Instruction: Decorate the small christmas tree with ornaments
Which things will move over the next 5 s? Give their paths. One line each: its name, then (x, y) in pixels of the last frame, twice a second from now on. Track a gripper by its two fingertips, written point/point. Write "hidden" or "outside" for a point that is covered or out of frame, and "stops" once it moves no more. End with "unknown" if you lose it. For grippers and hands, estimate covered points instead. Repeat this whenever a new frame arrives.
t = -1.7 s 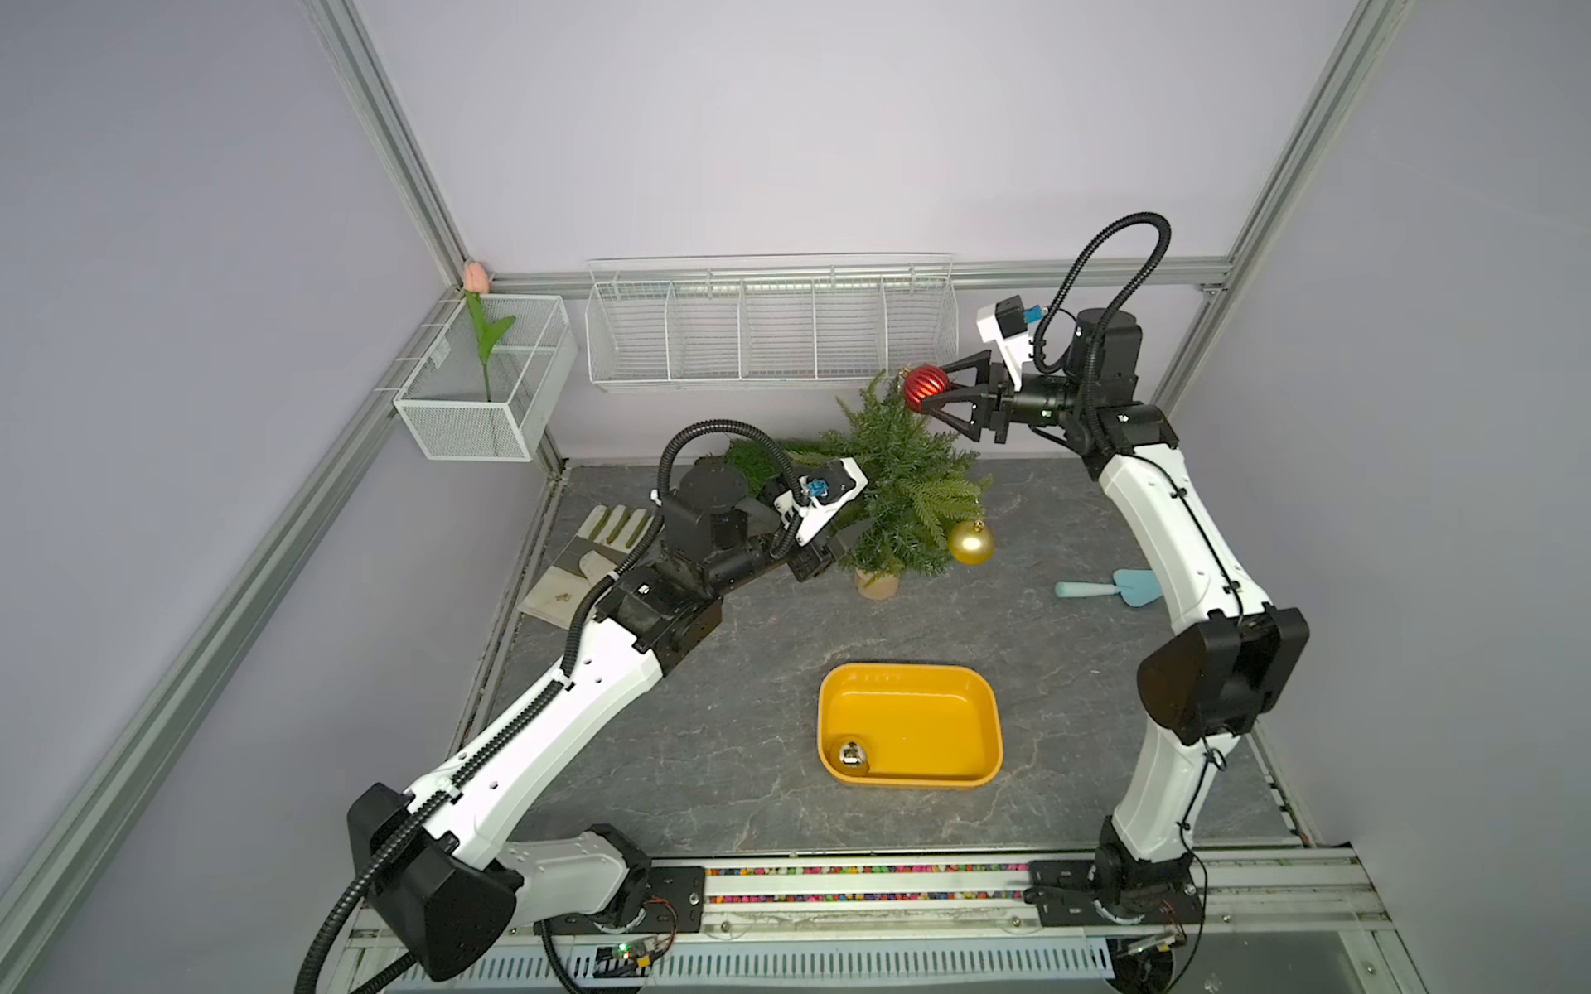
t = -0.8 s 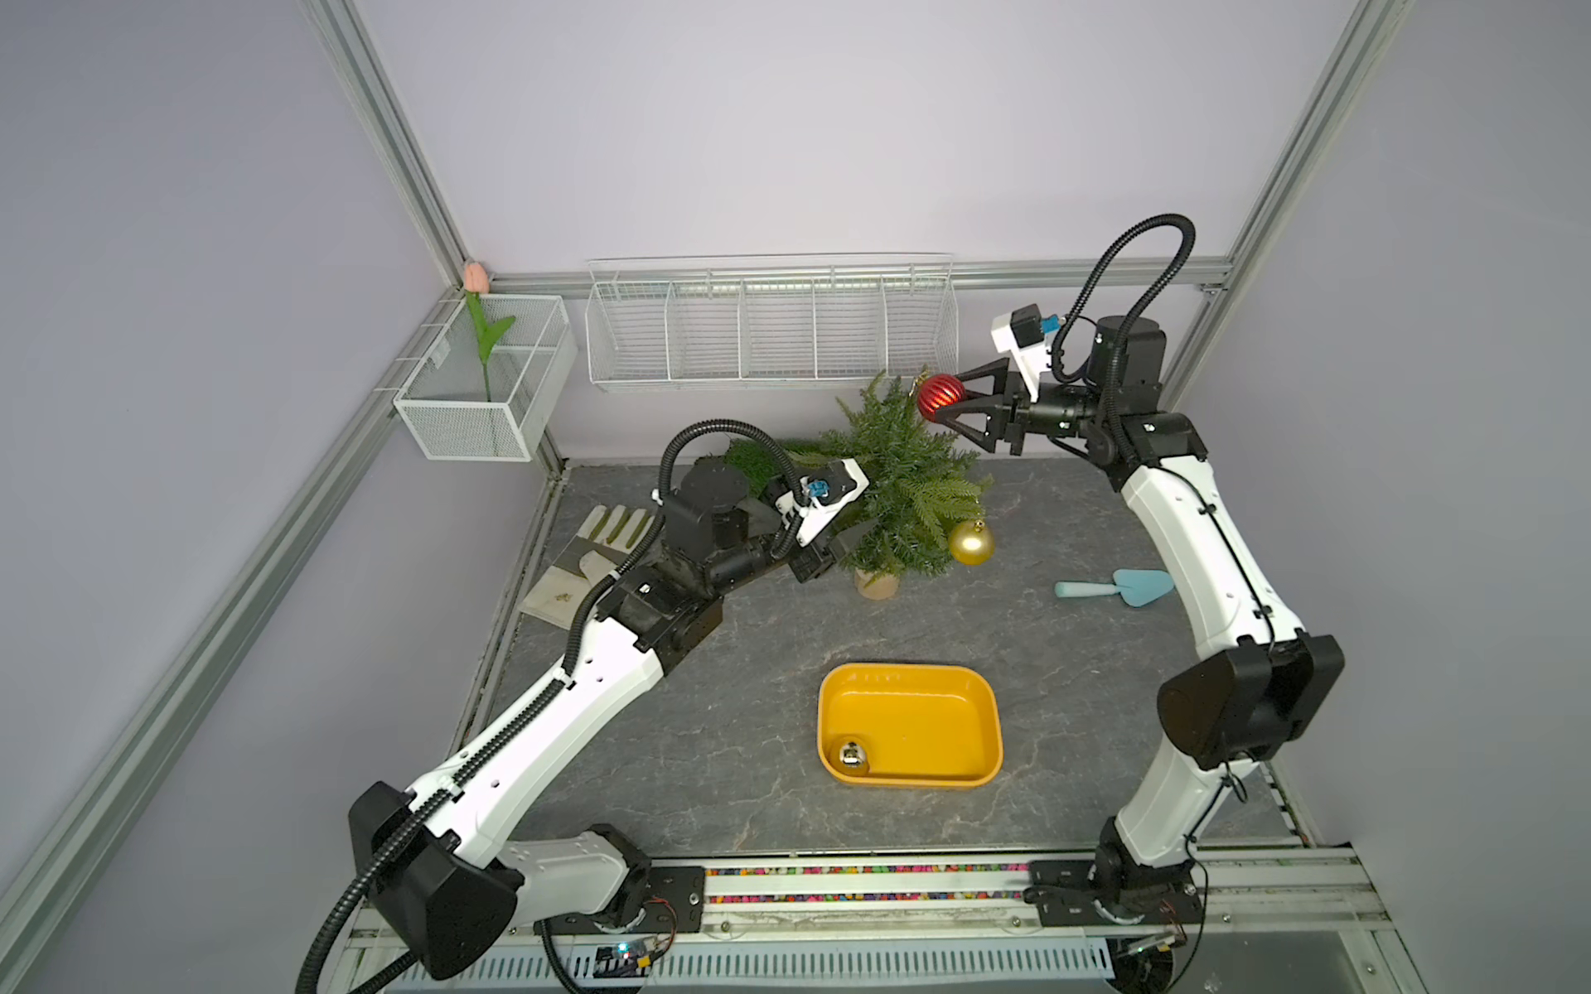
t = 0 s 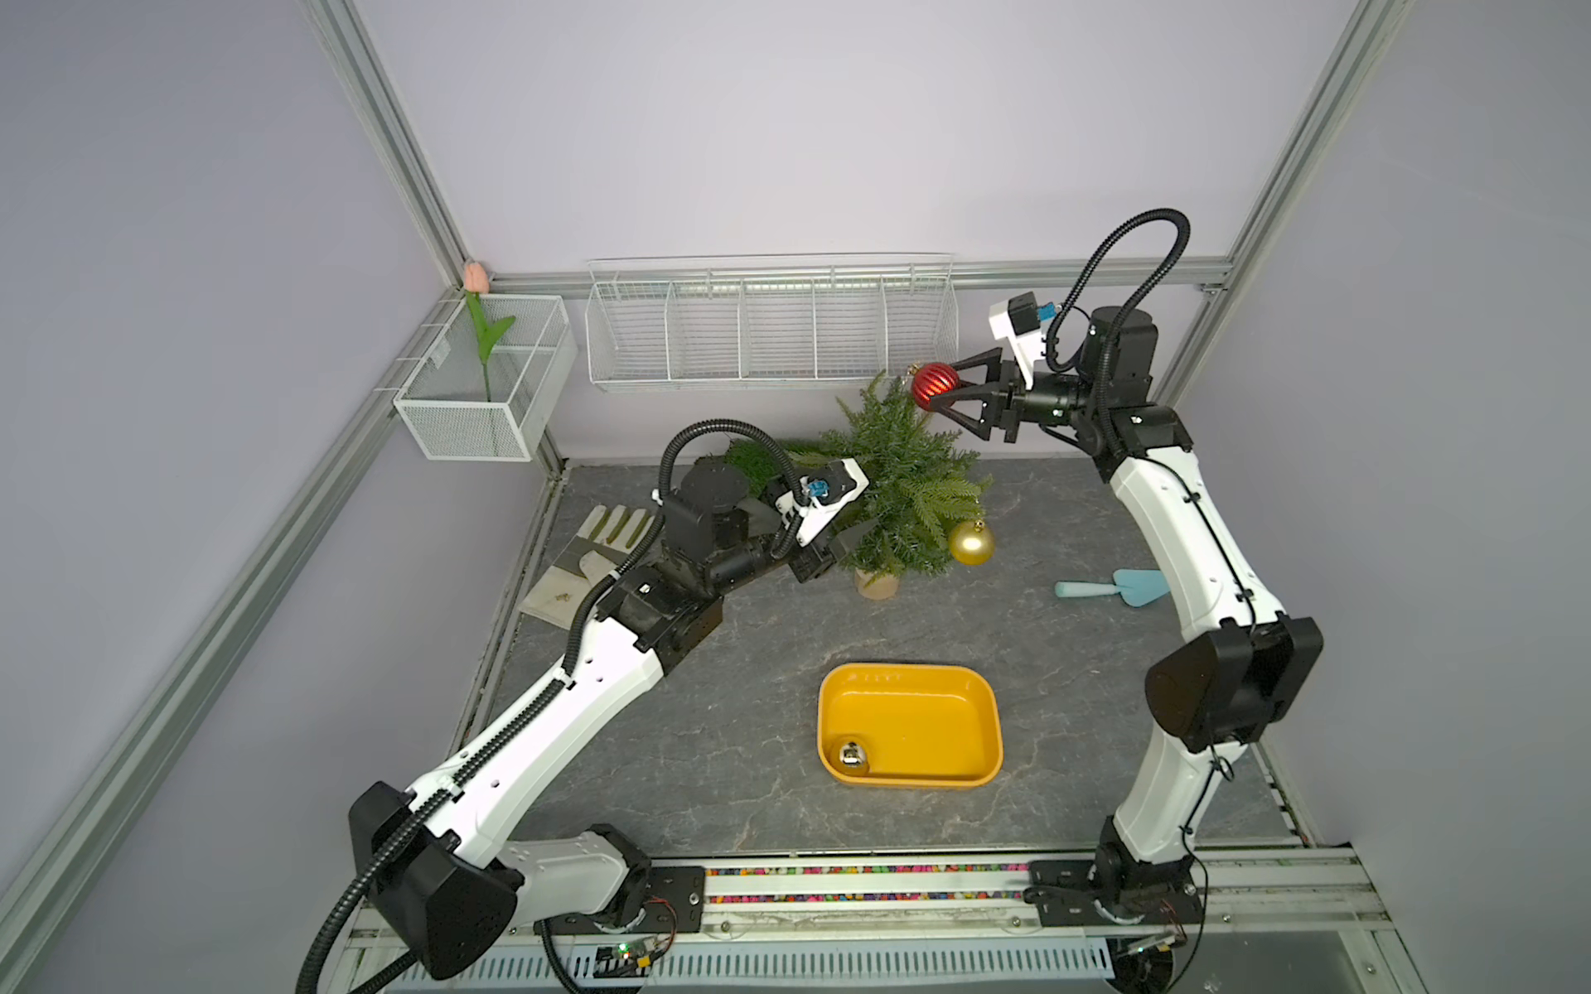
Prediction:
red striped ball ornament: (935, 385) (935, 394) (942, 401) (949, 407) (948, 425) stops
robot's left gripper: (845, 477)/(873, 521) (845, 477)/(873, 521) (846, 476)/(874, 519) (847, 476)/(875, 520) (848, 474)/(876, 517) (851, 491)/(879, 528) (871, 635)/(899, 666) (855, 732)/(887, 752) (845, 751)/(888, 774) (856, 754)/(897, 776) (890, 703)/(926, 728)
robot's right gripper: (931, 400)/(937, 376) (930, 411)/(937, 387) (941, 414)/(949, 390) (943, 421)/(953, 398) (949, 449)/(970, 414) (967, 474)/(1001, 441) (1014, 524)/(1065, 512) (1014, 545)/(1065, 537) stops

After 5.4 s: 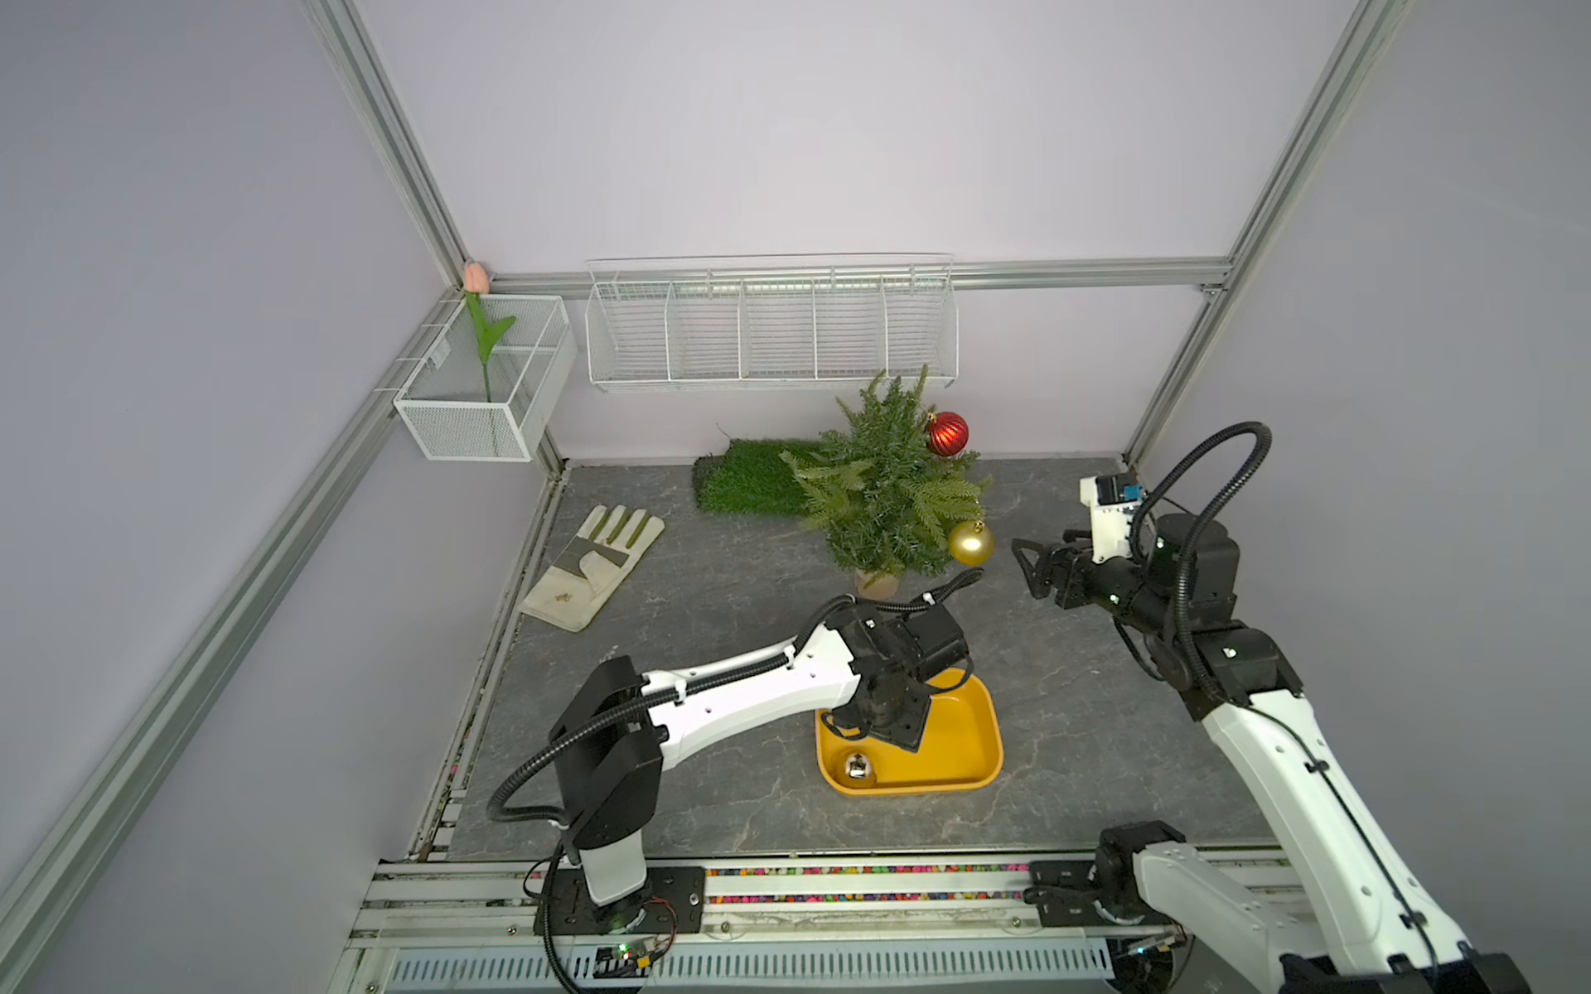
silver ball ornament: (855, 768) (859, 768) (868, 771) (885, 758) hidden (892, 646) (918, 628) (914, 625) (908, 622) (920, 626) (930, 637)
robot's left gripper: (865, 721)/(908, 736) (844, 758)/(891, 761) (844, 777)/(893, 781) (867, 746)/(907, 751) (888, 671)/(927, 688) (905, 631)/(927, 674) (923, 606)/(939, 655) (918, 603)/(934, 652) (912, 591)/(935, 656) (912, 601)/(937, 672) (916, 614)/(939, 684)
robot's right gripper: (1013, 542)/(1063, 534) (1012, 545)/(1063, 535) (1007, 548)/(1057, 536) (1007, 548)/(1057, 536) (1005, 550)/(1055, 538) (989, 570)/(1018, 549) (950, 642)/(965, 615) (900, 645)/(921, 628) (899, 634)/(914, 622) (920, 641)/(922, 620) (934, 658)/(924, 631)

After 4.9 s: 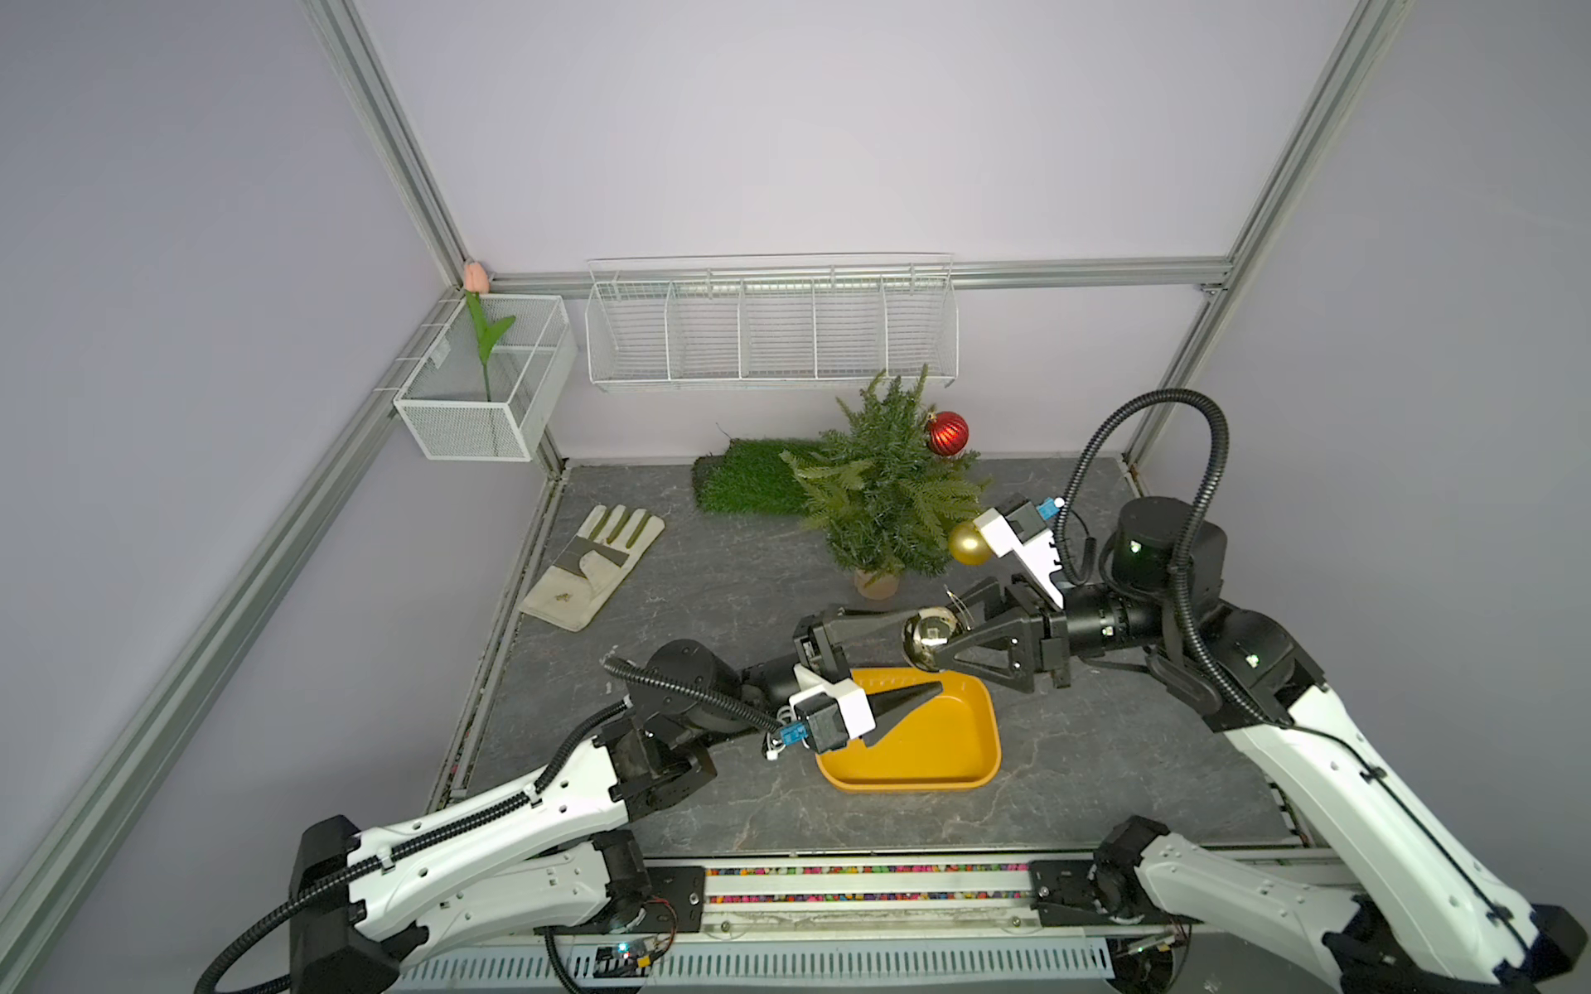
silver ball ornament: (930, 636) (931, 641) (928, 648) (921, 657) (920, 660) (917, 650) (907, 612) (871, 566) (833, 529) stops
robot's left gripper: (916, 614)/(938, 683) (926, 613)/(946, 681) (926, 616)/(943, 673) (916, 628)/(928, 682) (916, 635)/(927, 688) (912, 628)/(924, 680) (897, 585)/(919, 634) (854, 538)/(885, 577) (813, 509)/(845, 538) stops
robot's right gripper: (934, 657)/(924, 630) (934, 661)/(922, 635) (938, 663)/(926, 617) (945, 626)/(947, 598) (930, 622)/(931, 606) (934, 617)/(934, 611) (936, 582)/(936, 580) (918, 500)/(919, 499) (883, 476)/(884, 475) stops

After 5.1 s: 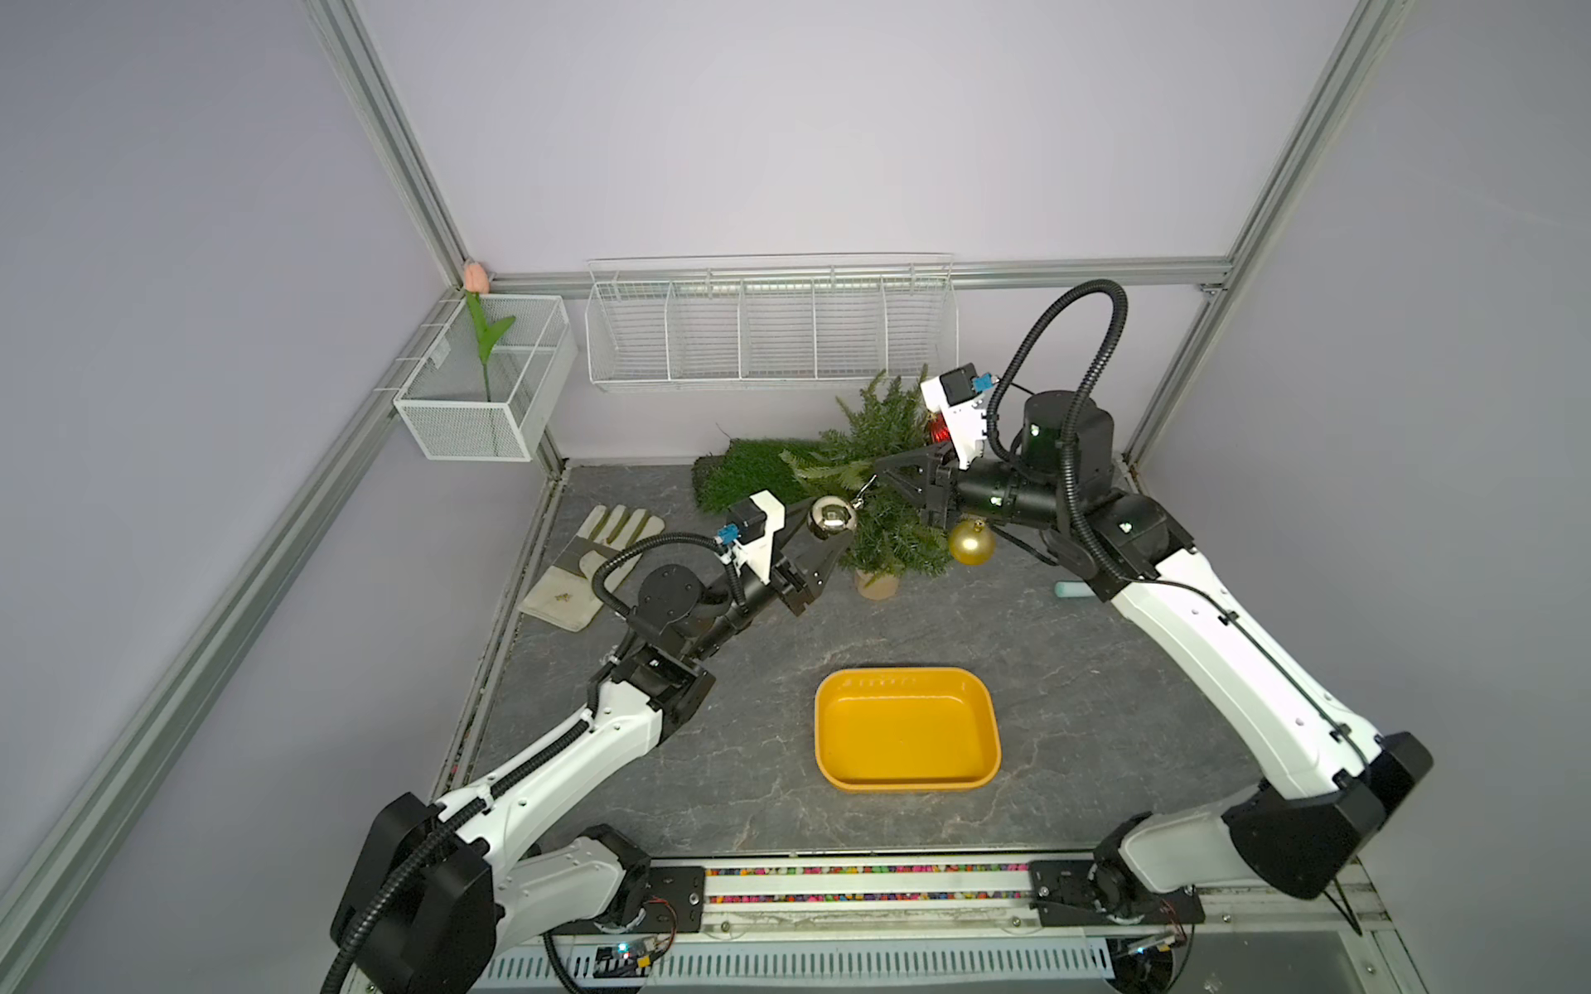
robot's left gripper: (817, 504)/(846, 531) (812, 497)/(842, 523) (807, 493)/(836, 516) (805, 482)/(834, 503) (800, 500)/(829, 518) (790, 511)/(820, 528) (781, 512)/(822, 535) (760, 516)/(815, 546) (683, 533)/(753, 543) (617, 579)/(682, 577) (607, 602)/(669, 594)
robot's right gripper: (874, 467)/(876, 466) (866, 468)/(868, 467) (869, 466)/(871, 465) (862, 460)/(864, 459) (858, 464)/(867, 459) (860, 466)/(885, 453) (864, 466)/(891, 452) (926, 454)/(963, 443) (1074, 494)/(1138, 505) (1075, 598)/(1133, 611) (1050, 592)/(1105, 599)

